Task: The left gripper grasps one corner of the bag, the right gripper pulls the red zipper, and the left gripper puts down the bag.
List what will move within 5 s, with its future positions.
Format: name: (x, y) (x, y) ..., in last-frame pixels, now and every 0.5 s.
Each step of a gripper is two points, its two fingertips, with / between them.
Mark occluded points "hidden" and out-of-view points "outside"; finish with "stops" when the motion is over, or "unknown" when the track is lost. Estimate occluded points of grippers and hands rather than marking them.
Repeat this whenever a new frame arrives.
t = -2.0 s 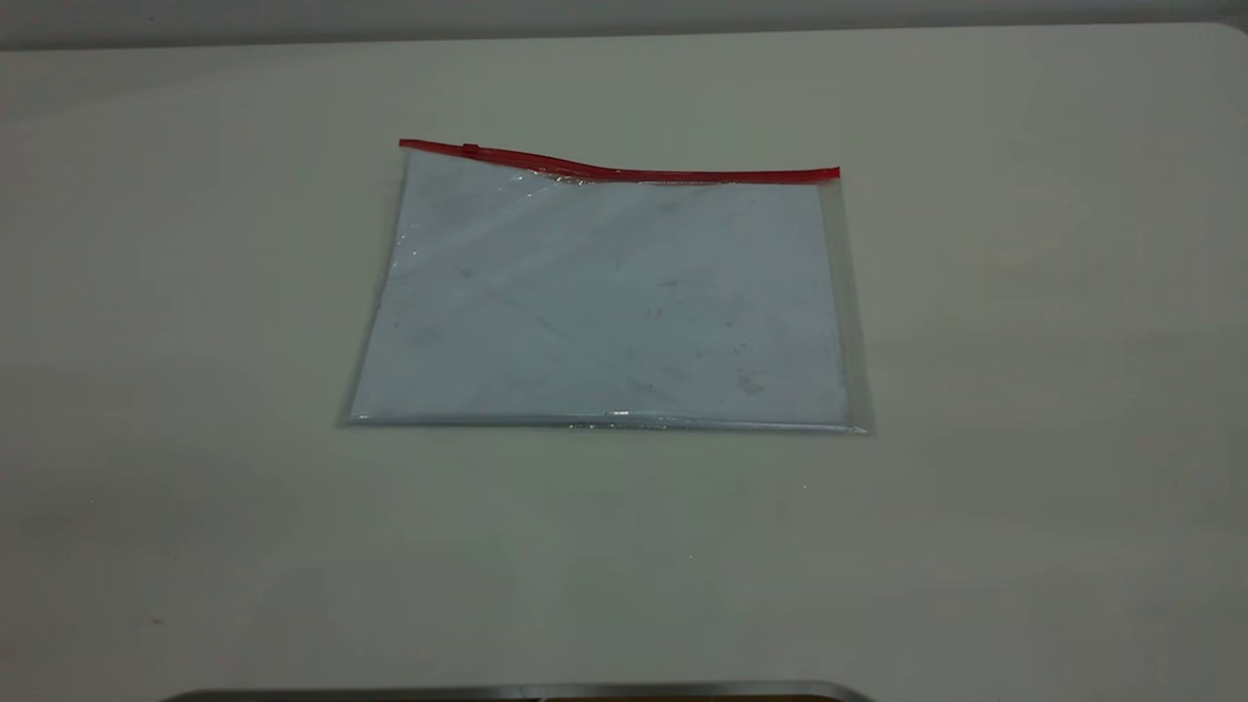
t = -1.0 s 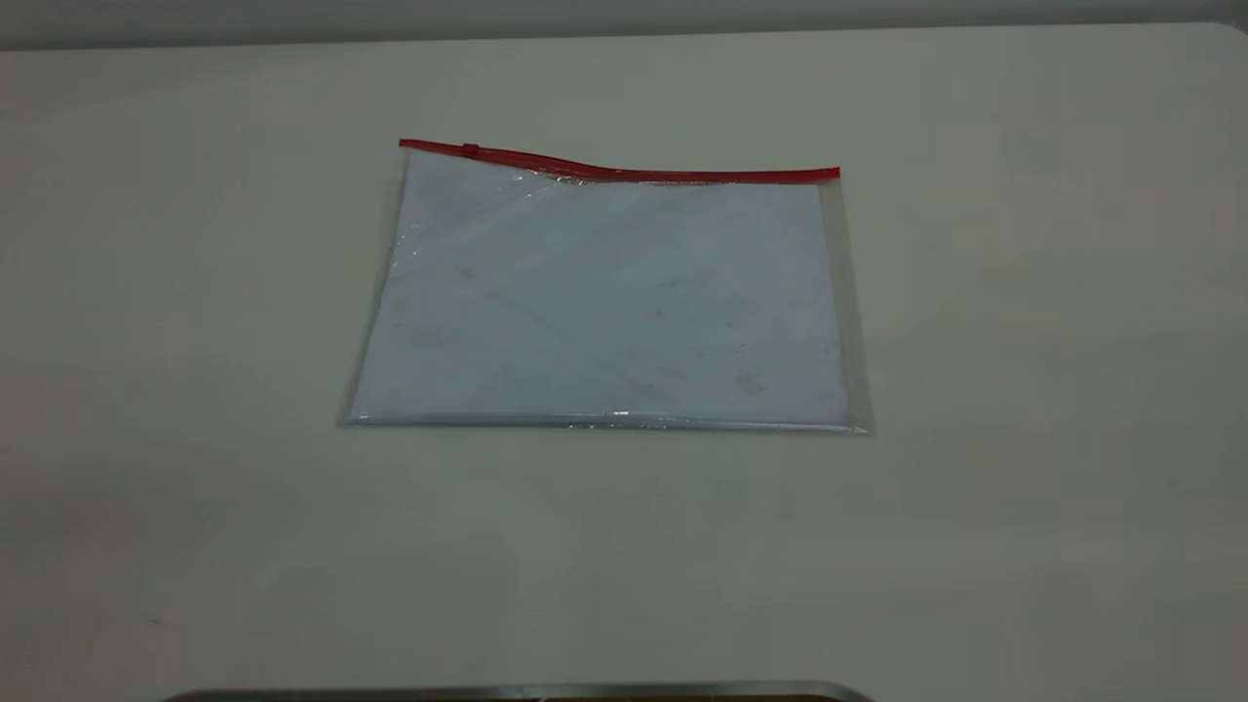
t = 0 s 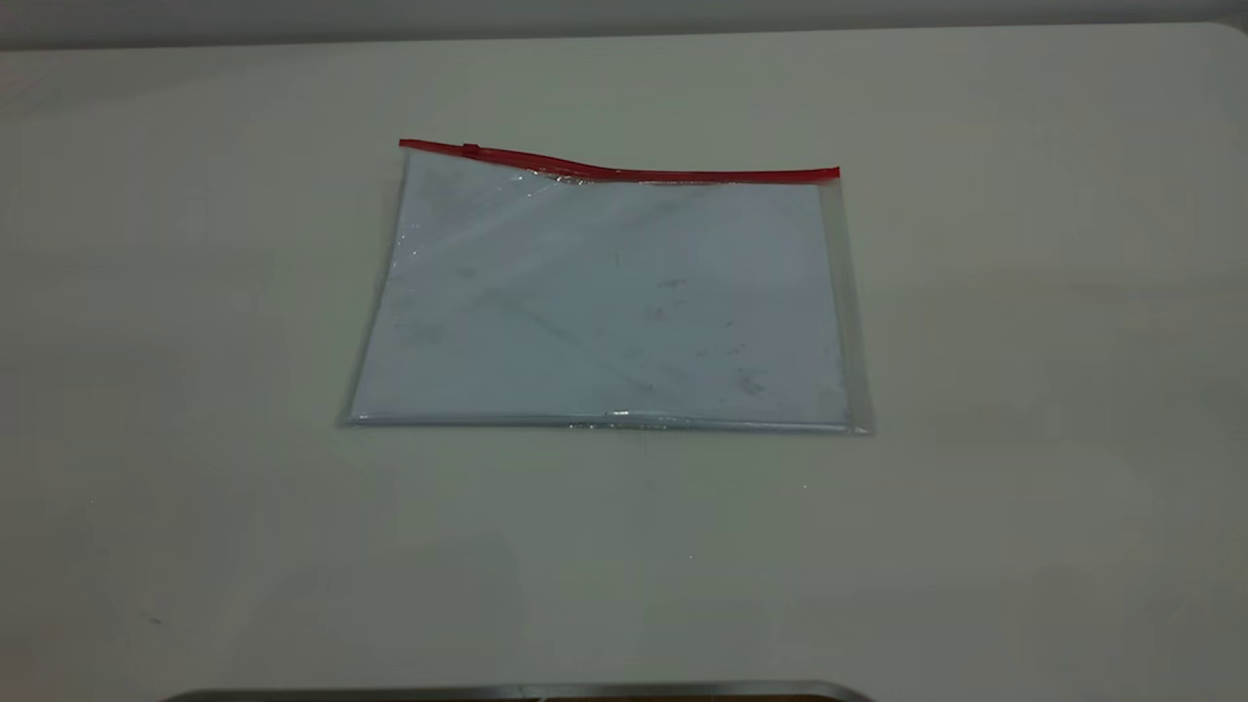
clear document bag with red zipper: (610, 294) (610, 294) (610, 294) (610, 294) (610, 294) (610, 294) (610, 293) (610, 274) (607, 325) (635, 336) (664, 342)
robot's left gripper: outside outside outside (228, 73)/(279, 63) (353, 180)/(398, 174) (397, 210)/(438, 197) (451, 205)/(482, 192) (484, 162)/(486, 162) (548, 139)/(546, 144) (606, 137)/(603, 142) (633, 126)/(630, 131)
robot's right gripper: outside outside outside outside outside outside outside outside (997, 83)/(1074, 45) (724, 105)/(781, 60) (655, 115)/(709, 82)

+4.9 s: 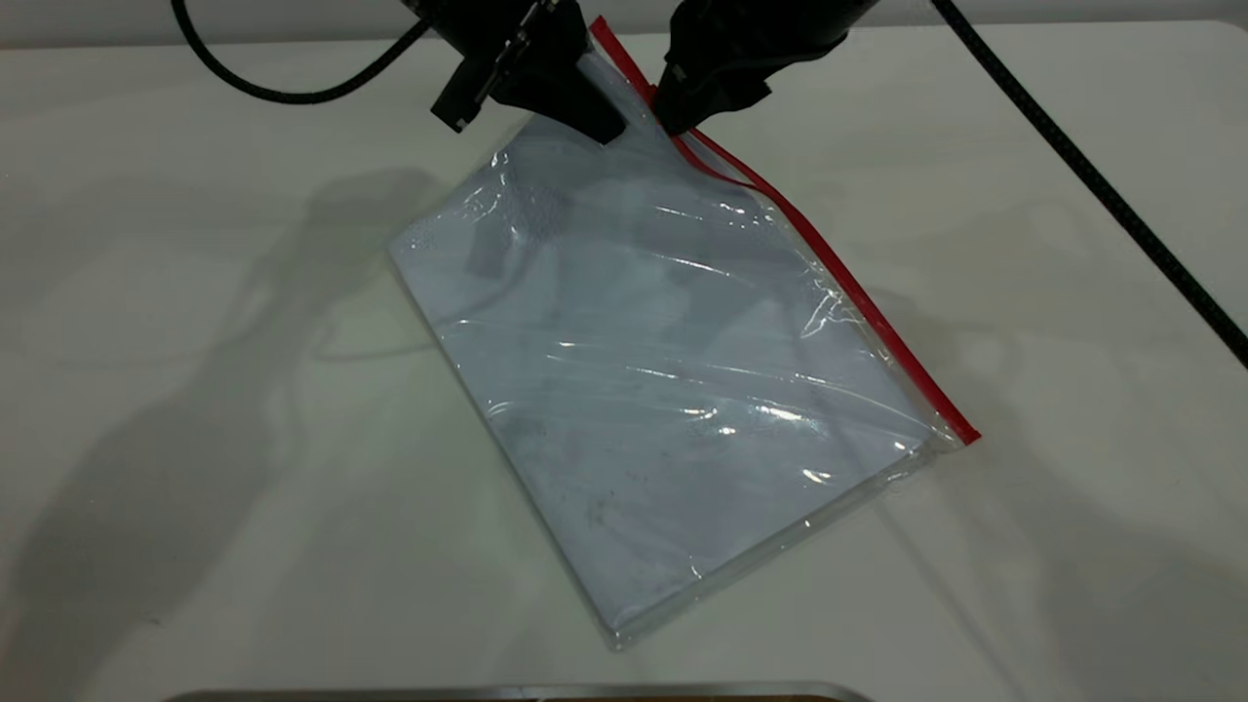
clear document bag with red zipper: (661, 341) (682, 345) (684, 345) (686, 341) (680, 323) (660, 302) (628, 275) (619, 263) (607, 263) (598, 279) (596, 295)
robot's left gripper: (631, 126)/(629, 132) (657, 119)/(654, 125) (660, 118)/(657, 124) (664, 115)/(662, 120) (649, 108)/(647, 113) (614, 83)/(612, 88) (583, 80)/(582, 84) (535, 77)/(534, 81) (528, 81)/(527, 85) (509, 71)/(508, 89) outside/(477, 6)
robot's right gripper: (660, 114)/(714, 79) (625, 85)/(664, 65) (638, 73)/(660, 61) (647, 92)/(670, 80) (662, 85)/(665, 83) (673, 89)/(677, 87) (713, 145)/(716, 144) (817, 204)/(821, 203) (932, 283)/(938, 283) (917, 213)/(967, 207) outside

